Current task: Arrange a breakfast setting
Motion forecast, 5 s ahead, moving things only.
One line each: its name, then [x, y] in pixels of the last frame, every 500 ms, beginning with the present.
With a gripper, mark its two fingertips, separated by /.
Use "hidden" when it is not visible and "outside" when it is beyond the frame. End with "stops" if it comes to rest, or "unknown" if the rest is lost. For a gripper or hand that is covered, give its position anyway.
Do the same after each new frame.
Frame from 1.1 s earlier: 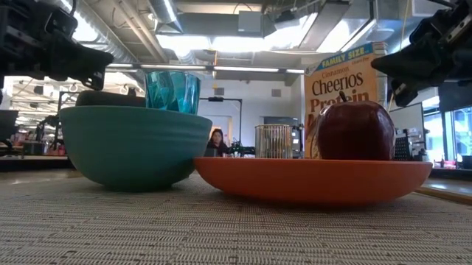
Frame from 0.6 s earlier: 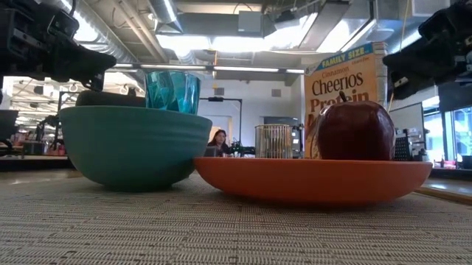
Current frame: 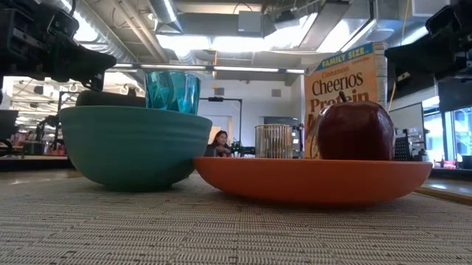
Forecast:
robot's right gripper: [386, 53]/[386, 53] [387, 62]/[387, 62] stops

